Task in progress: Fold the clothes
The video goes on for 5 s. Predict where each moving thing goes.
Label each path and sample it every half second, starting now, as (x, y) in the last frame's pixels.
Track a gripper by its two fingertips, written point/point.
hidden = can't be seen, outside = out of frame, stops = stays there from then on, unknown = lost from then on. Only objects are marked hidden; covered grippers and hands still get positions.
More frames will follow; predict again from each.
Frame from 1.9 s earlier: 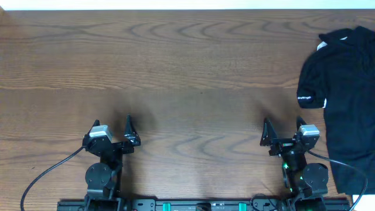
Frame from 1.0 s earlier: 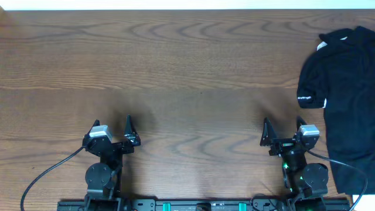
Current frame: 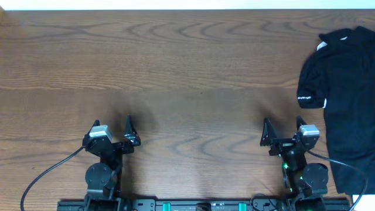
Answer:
robot's right gripper: (267, 119)/(296, 118) (267, 119)/(296, 118) (271, 122)/(301, 121) (284, 94)/(320, 96) (301, 65)/(332, 67) (300, 73)/(313, 73) (286, 84)/(310, 84) (291, 80)/(302, 80) (293, 88)/(300, 88) (305, 94)/(315, 96) (300, 94)/(315, 97)

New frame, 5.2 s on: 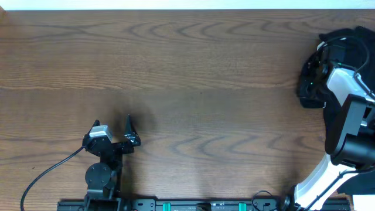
black polo shirt: (348, 101) (347, 100) (345, 99) (310, 97) (259, 102) (238, 105) stops
robot's left gripper: (97, 122)/(128, 118) (97, 122)/(128, 118) (97, 122)/(128, 118) (97, 122)/(128, 118) (97, 122)/(128, 118) (97, 122)/(128, 118) (97, 122)/(128, 118) (97, 122)/(128, 118) (97, 122)/(128, 118) (112, 119)/(142, 122) (126, 80)/(158, 87)
robot's right gripper: (299, 93)/(313, 96) (302, 96)/(302, 96) (302, 65)/(302, 65) (227, 62)/(227, 62) (141, 110)/(141, 110) (128, 114)/(142, 101) (190, 78)/(210, 70) (256, 81)/(283, 84) (277, 87)/(307, 95) stops

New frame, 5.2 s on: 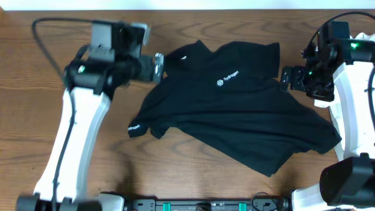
black polo shirt: (238, 105) (238, 105) (238, 105) (238, 105) (238, 105) (236, 105) (236, 104) (236, 104) (236, 104) (236, 104) (220, 103)
robot's left gripper: (136, 58)/(166, 65) (158, 41)/(185, 49) (156, 57)/(180, 64) (159, 61)/(178, 66) (162, 62)/(177, 64) (160, 63)/(164, 64) (119, 70)/(121, 70) (145, 61)/(149, 60) (154, 69)/(165, 66) (160, 70)/(161, 70) (143, 71)/(144, 71)

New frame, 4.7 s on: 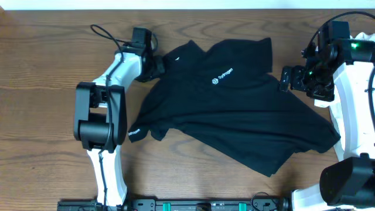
black polo shirt: (235, 104) (207, 101) (186, 98) stops
robot's left gripper: (159, 70)/(159, 70) (122, 75)/(122, 75) (92, 86)/(98, 81) (78, 60)/(97, 46) (75, 61)/(101, 42) stops
robot's right gripper: (279, 88)/(309, 96) (279, 88)/(309, 96) (279, 88)/(309, 96) (279, 88)/(309, 96) (288, 73)/(320, 78) (280, 64)/(299, 70) (267, 76)/(283, 81) (266, 80)/(278, 85) (273, 82)/(276, 83) (271, 83)/(287, 89) (270, 89)/(283, 94)

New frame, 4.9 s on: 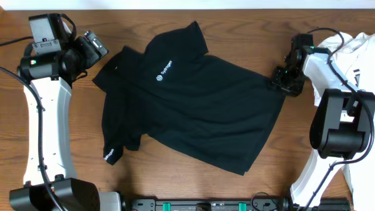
black polo shirt: (186, 98) (186, 98) (186, 98) (188, 95) (193, 91) (198, 87) stops
robot's right gripper: (270, 87)/(283, 93) (274, 91)/(278, 92) (276, 89)/(276, 89) (289, 72)/(289, 72) (293, 51)/(293, 51) (291, 42)/(317, 47) (291, 43)/(320, 50) (277, 86)/(306, 96) (276, 121)/(304, 134) (273, 143)/(290, 153) (269, 141)/(283, 150)

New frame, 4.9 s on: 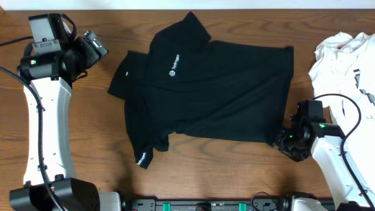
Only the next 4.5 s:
robot's left gripper: (75, 61)/(101, 42) (75, 61)/(101, 42) (75, 61)/(101, 42) (75, 61)/(101, 42) (75, 61)/(101, 42) (75, 61)/(101, 42) (83, 107)/(110, 88) (95, 150)/(122, 132) (121, 171)/(141, 155) (130, 162)/(142, 150)
robot's right gripper: (269, 142)/(284, 151) (270, 136)/(283, 144) (271, 136)/(281, 142) (274, 138)/(274, 138) stops

